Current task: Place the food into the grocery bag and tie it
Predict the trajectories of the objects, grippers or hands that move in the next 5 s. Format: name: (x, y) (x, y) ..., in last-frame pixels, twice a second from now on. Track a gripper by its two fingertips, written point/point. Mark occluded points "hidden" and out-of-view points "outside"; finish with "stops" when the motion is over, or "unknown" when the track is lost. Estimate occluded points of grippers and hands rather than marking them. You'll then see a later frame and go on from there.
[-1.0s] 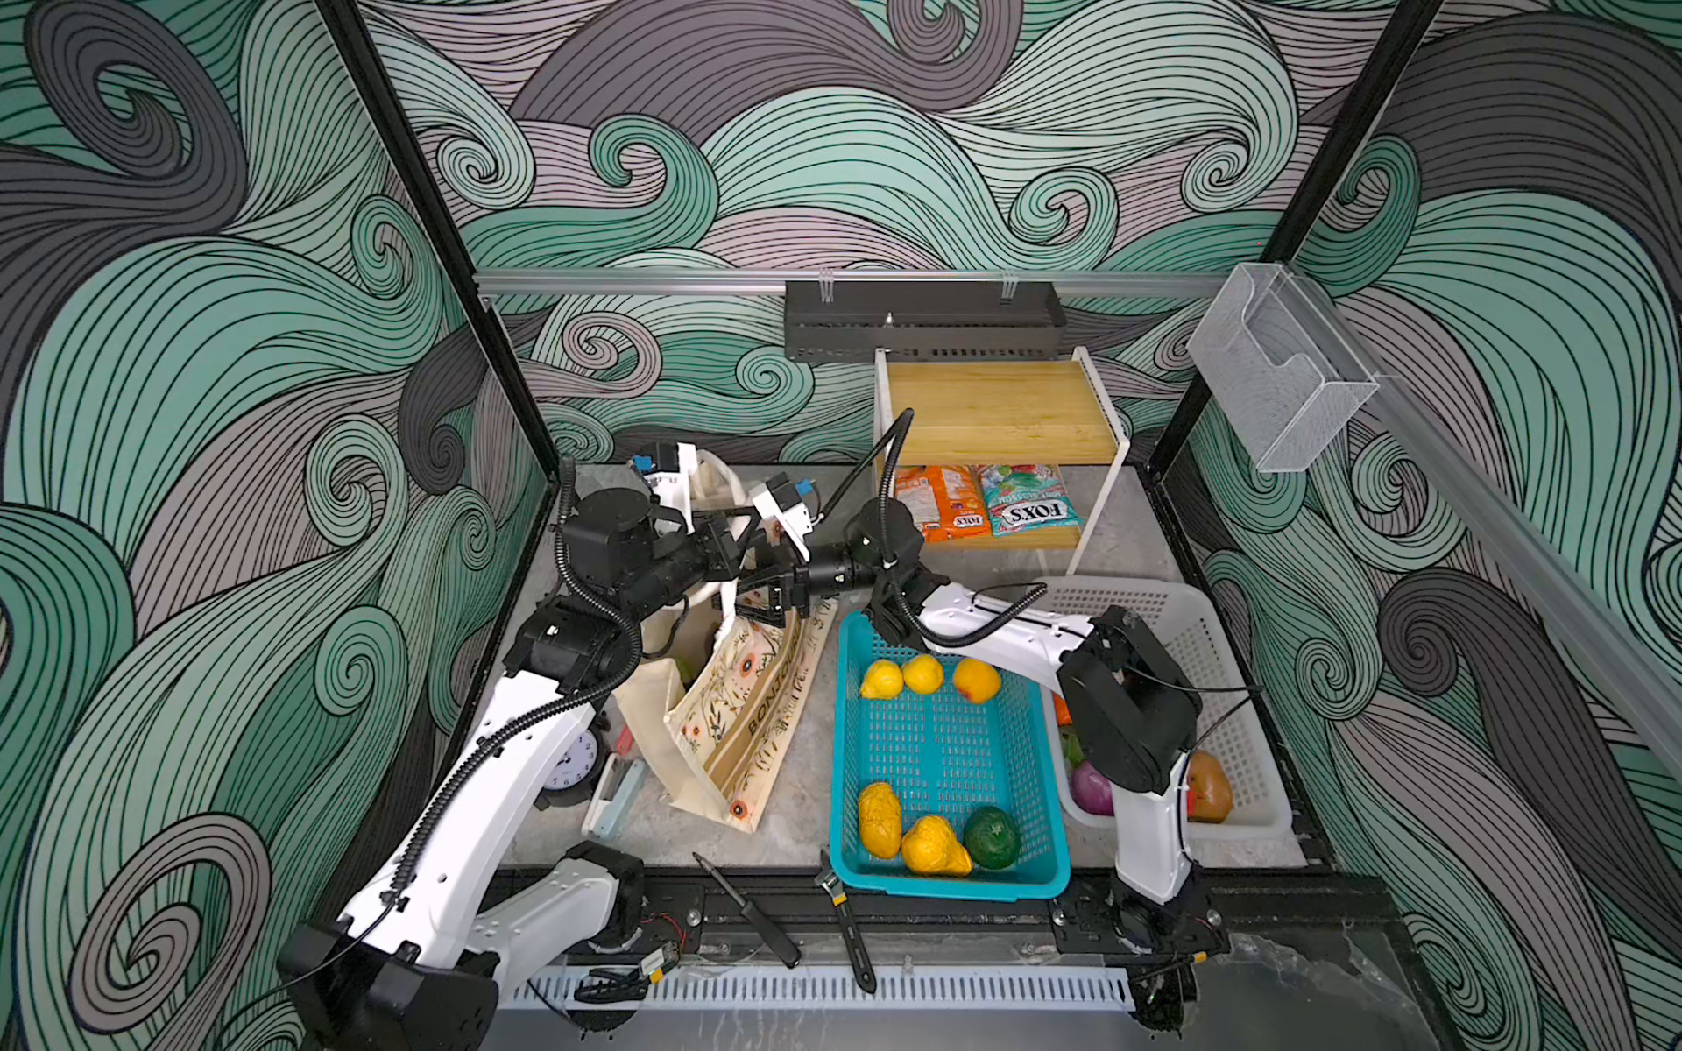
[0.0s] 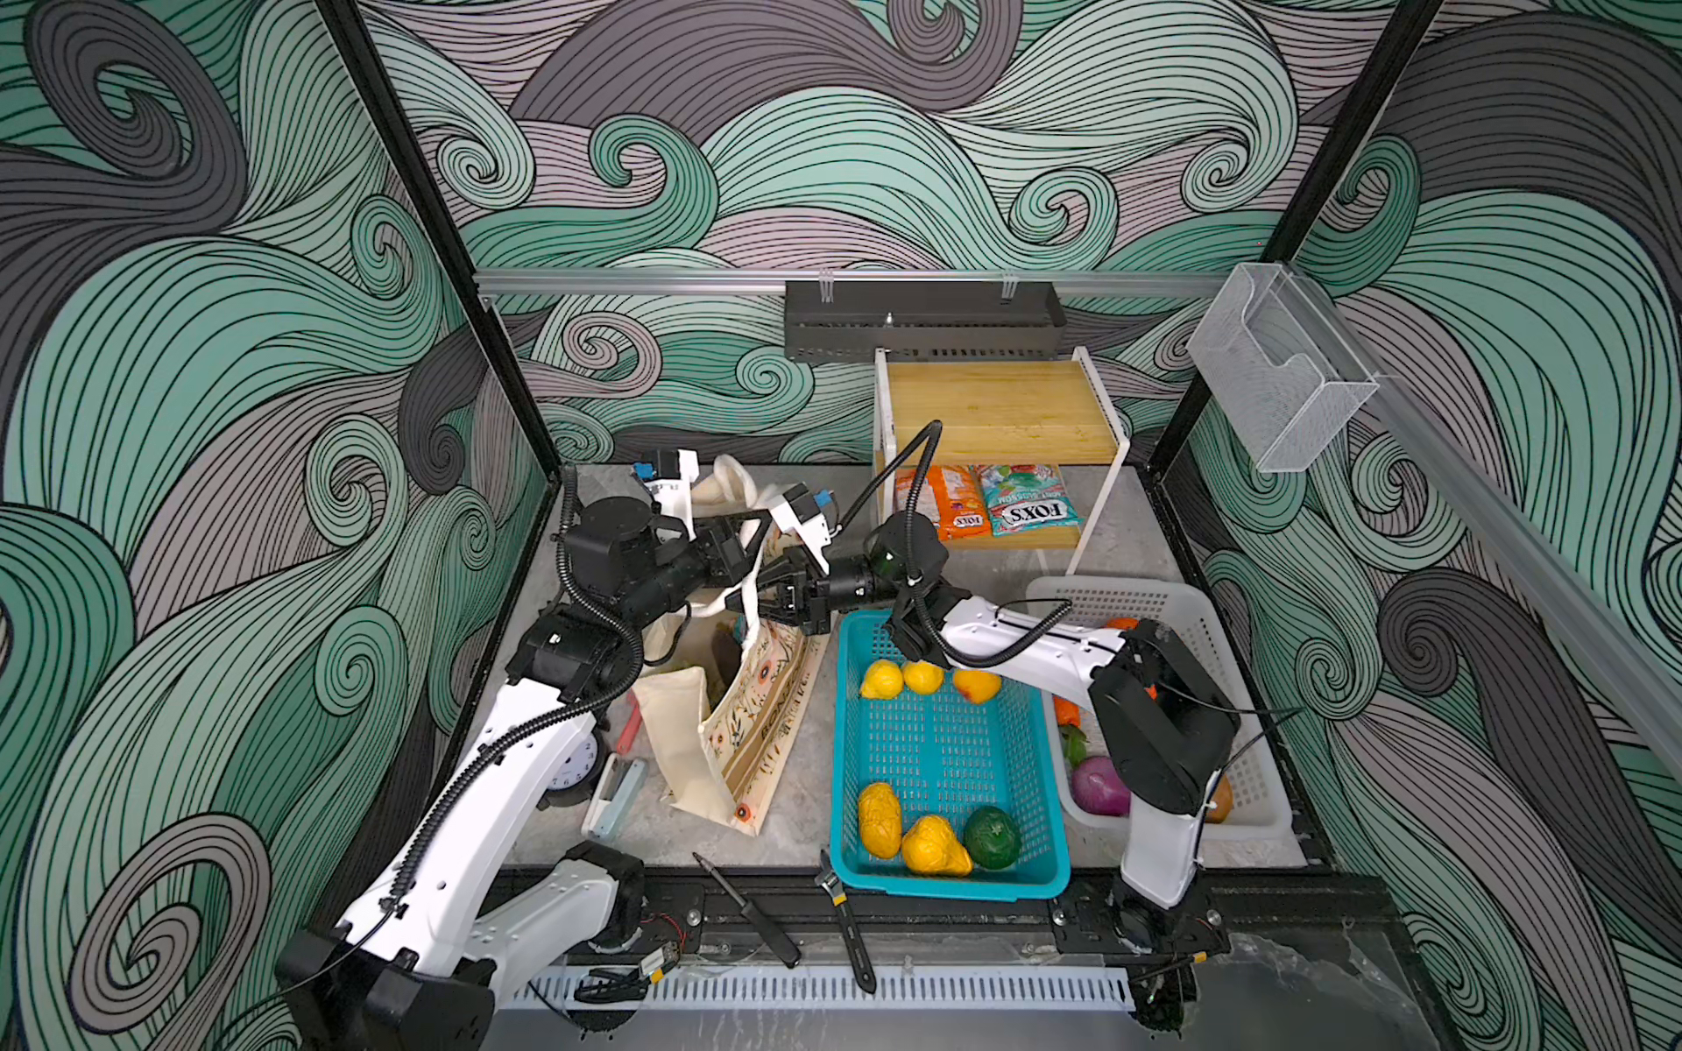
beige floral tote bag: (731, 673) (733, 671) (736, 669) (739, 667) (739, 667) (739, 667) (739, 667) (743, 667) (757, 651) (768, 635) (743, 617)
robot's left gripper: (740, 519)/(766, 516) (722, 486)/(768, 473) (737, 488)/(772, 479) (751, 492)/(782, 489) (762, 509)/(790, 510) (758, 476)/(793, 466) (742, 488)/(786, 480) (793, 497)/(796, 496) (716, 497)/(718, 496) (672, 541)/(675, 540) (600, 499)/(603, 497)
robot's right gripper: (728, 598)/(727, 596) (745, 604)/(745, 602) (748, 605)/(747, 603) (748, 602)/(748, 600) (748, 600)/(748, 598) (749, 601)/(749, 599) (753, 605)/(754, 604) (757, 610)/(757, 608) (813, 578)/(815, 577) (849, 551)/(852, 550) (820, 504)/(823, 503)

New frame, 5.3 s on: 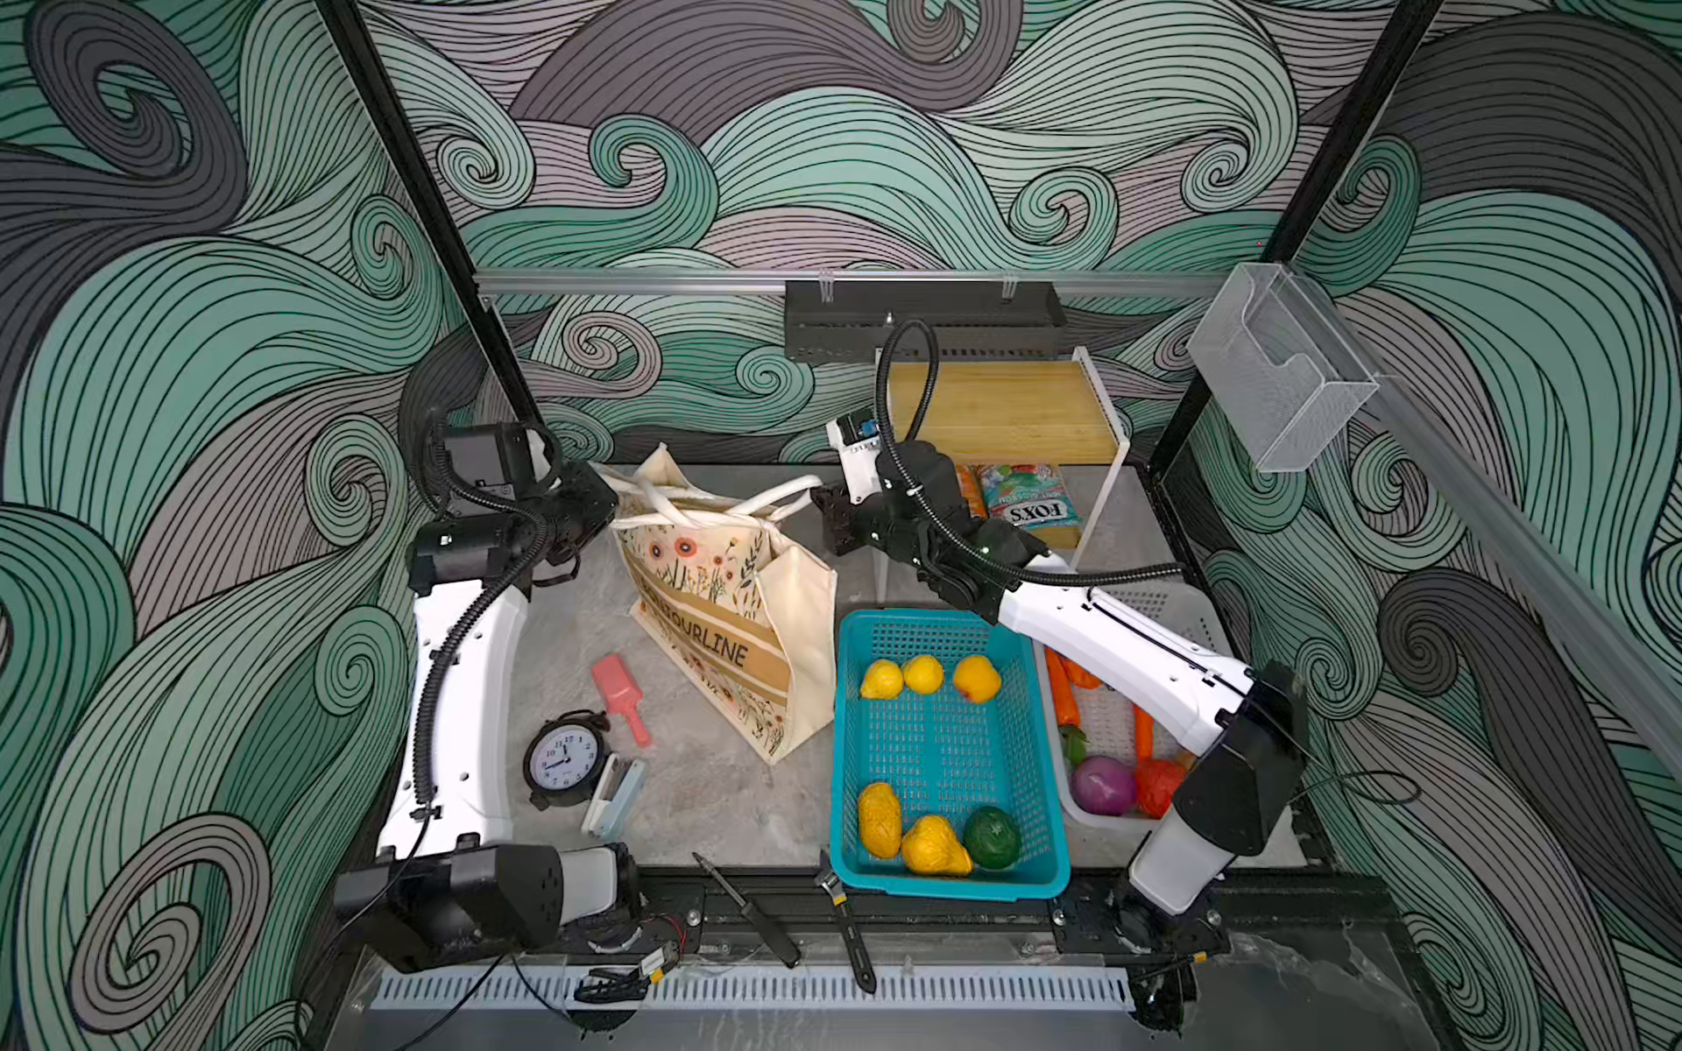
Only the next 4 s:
robot's left gripper: (606, 499)/(608, 496) (590, 504)/(592, 501) (613, 505)/(614, 502) (606, 516)/(616, 495) (559, 527)/(602, 478) (589, 641)/(637, 599) (595, 646)/(652, 611) (591, 622)/(656, 605) (604, 627)/(664, 615)
robot's right gripper: (819, 488)/(822, 487) (827, 505)/(829, 504) (850, 518)/(852, 518) (859, 471)/(882, 470) (874, 509)/(929, 494) (1013, 610)/(1081, 612) (1057, 618)/(1129, 627) (1067, 619)/(1136, 629) (1054, 601)/(1119, 607)

